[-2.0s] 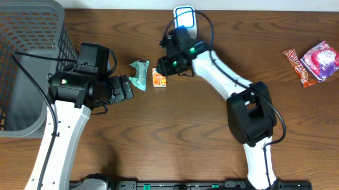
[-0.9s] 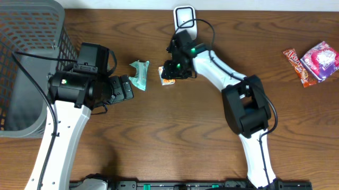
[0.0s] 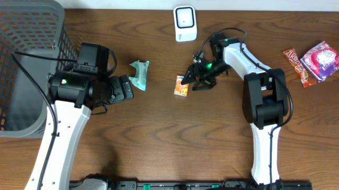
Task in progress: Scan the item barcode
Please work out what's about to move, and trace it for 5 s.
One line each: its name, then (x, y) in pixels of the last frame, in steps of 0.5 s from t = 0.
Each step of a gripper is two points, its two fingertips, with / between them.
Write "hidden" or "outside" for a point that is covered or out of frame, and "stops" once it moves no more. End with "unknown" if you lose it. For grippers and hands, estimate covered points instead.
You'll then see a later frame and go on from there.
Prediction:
small orange packet: (182, 86) (182, 86) (182, 86) (182, 86) (180, 81) (176, 78) (184, 85) (199, 83) (199, 83) (189, 85) (189, 73)
robot's right gripper: (184, 84)/(195, 89) (191, 71)/(203, 72) (173, 76)/(184, 74) (178, 84)/(180, 84) (177, 79)/(177, 79) (178, 71)/(178, 71) (190, 82)/(191, 82) (213, 78)/(219, 81) (196, 84)/(206, 85) (190, 86)/(190, 86) (189, 79)/(189, 79)

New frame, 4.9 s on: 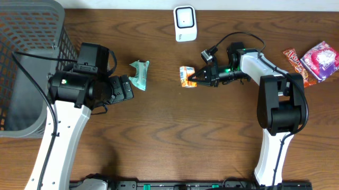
small orange packet: (188, 77) (193, 59) hidden hidden (289, 59) (287, 59) hidden (287, 60) stops
robot's right gripper: (189, 80)/(189, 80) (197, 59)/(197, 59) (194, 15)/(194, 15) (214, 24)/(214, 24) (285, 53)/(301, 53) (286, 49)/(313, 55) (220, 26)/(239, 30) (144, 61)/(157, 60) (133, 74)/(148, 71) (140, 80)/(144, 80) (150, 84)/(150, 84)

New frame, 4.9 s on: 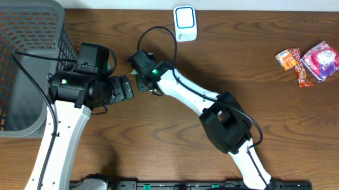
teal snack packet: (143, 78) (146, 82) (148, 85) hidden hidden (155, 85) (183, 84) (190, 90) (190, 90) (189, 84) (183, 58)
robot's right gripper: (149, 83)/(149, 83) (171, 95)/(171, 95) (158, 91)/(166, 89) (143, 81)/(154, 75) (148, 91)/(152, 88) (157, 88)/(158, 88) (183, 89)/(183, 90) (205, 86)/(211, 91) (201, 79)/(211, 78) (184, 92)/(193, 85) (189, 91)/(189, 91)

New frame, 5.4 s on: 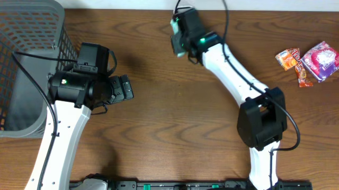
teal snack packet: (179, 37) (183, 15) hidden (302, 69) (298, 75) stops
robot's right gripper: (181, 35)/(181, 35) (185, 22)/(186, 22) (241, 24)/(241, 24) (297, 57)/(300, 57) (288, 61)/(316, 63) (289, 57)/(322, 67) (266, 112)/(297, 119) (264, 114)/(291, 123) (261, 119)/(289, 129) (260, 121)/(287, 131) (251, 129)/(279, 133)

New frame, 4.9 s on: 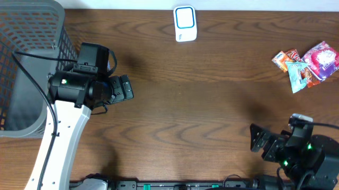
robot's left gripper: (100, 97)/(128, 90) (100, 97)/(128, 90) (100, 97)/(128, 90) (100, 97)/(128, 90) (100, 97)/(128, 90) (100, 97)/(128, 90) (100, 97)/(128, 90) (100, 97)/(128, 90) (100, 97)/(128, 90) (92, 98)/(122, 91) (98, 91)/(128, 92)
robot's right gripper: (252, 126)/(280, 132) (252, 128)/(283, 125) (244, 114)/(275, 108) (241, 107)/(271, 101) (242, 107)/(271, 103) (240, 109)/(268, 106) stops

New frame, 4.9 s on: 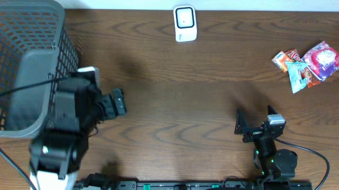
robot's left gripper: (92, 94)/(123, 91) (104, 110)/(132, 117) (97, 104)/(126, 111) (89, 100)/(119, 105) (91, 103)/(119, 105) (97, 106)/(124, 110) stops

